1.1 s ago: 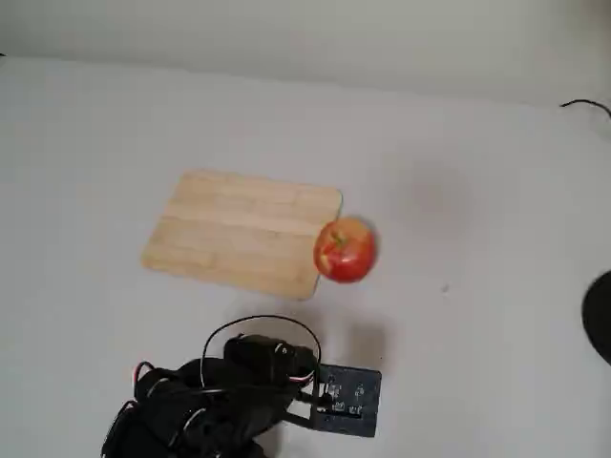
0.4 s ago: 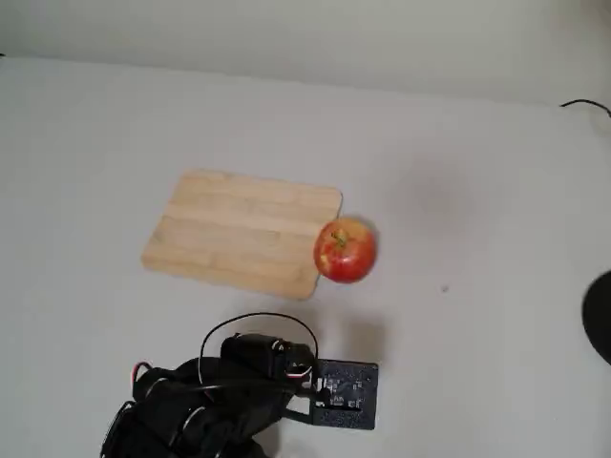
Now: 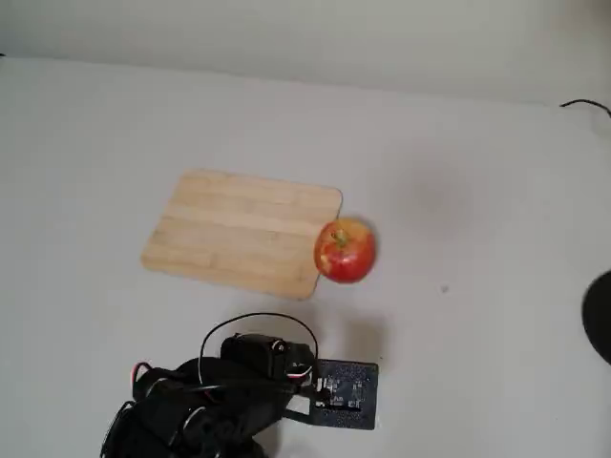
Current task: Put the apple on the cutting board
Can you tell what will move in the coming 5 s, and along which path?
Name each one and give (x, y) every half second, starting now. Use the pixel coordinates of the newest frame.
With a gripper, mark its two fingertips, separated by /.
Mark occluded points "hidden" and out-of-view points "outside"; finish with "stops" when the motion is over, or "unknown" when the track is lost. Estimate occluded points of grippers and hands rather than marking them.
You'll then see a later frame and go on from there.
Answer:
black robot gripper: (306, 358)/(305, 350) (307, 356)/(307, 348) (306, 360)/(306, 334) (302, 366)/(280, 274) (311, 309)/(292, 202) (327, 295)/(315, 194) (344, 295)/(339, 202) (356, 294)/(356, 208) (346, 287)/(345, 203) (338, 289)/(339, 209) (334, 297)/(339, 222)

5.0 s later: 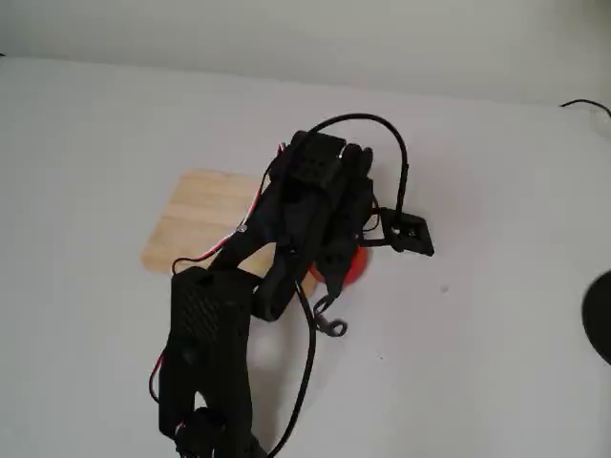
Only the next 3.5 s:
red apple: (338, 255) (338, 256) (323, 232) (242, 212) (218, 217) (220, 217) (213, 217) (221, 213)
black robot gripper: (334, 297)/(339, 222) (335, 291)/(339, 228) (320, 265)/(322, 204) (246, 244)/(235, 185) (224, 249)/(211, 190) (226, 247)/(213, 189) (226, 262)/(209, 185) (205, 228)/(189, 158)

